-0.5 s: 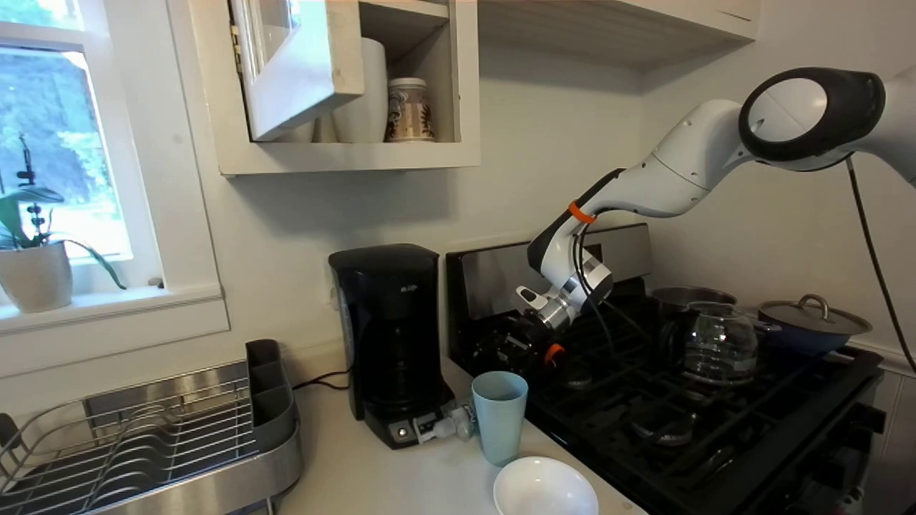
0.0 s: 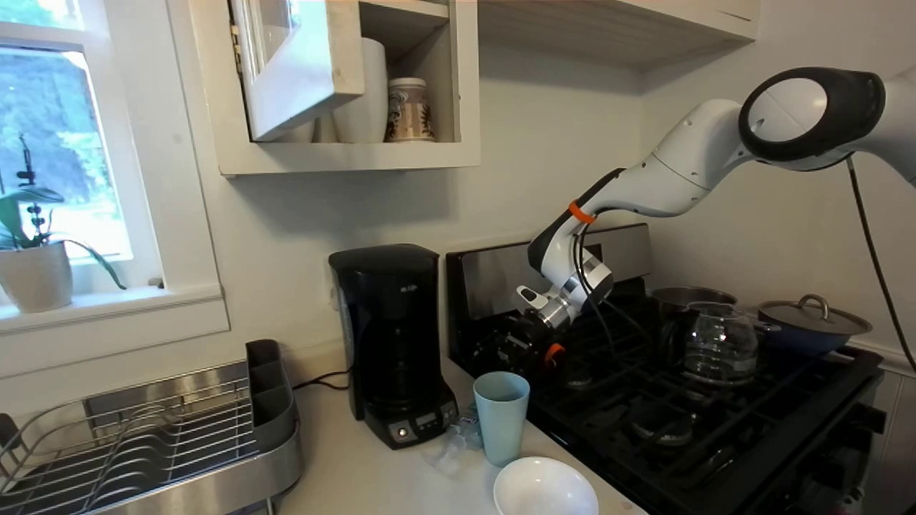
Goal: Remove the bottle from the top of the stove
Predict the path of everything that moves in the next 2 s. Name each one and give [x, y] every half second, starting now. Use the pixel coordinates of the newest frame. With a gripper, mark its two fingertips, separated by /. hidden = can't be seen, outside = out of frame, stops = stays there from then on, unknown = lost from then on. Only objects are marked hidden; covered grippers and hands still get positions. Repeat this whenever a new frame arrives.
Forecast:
gripper: [472, 372]/[498, 390] [484, 338]/[510, 354] [507, 312]/[534, 324] [534, 302]/[562, 311] [537, 303]/[565, 312]

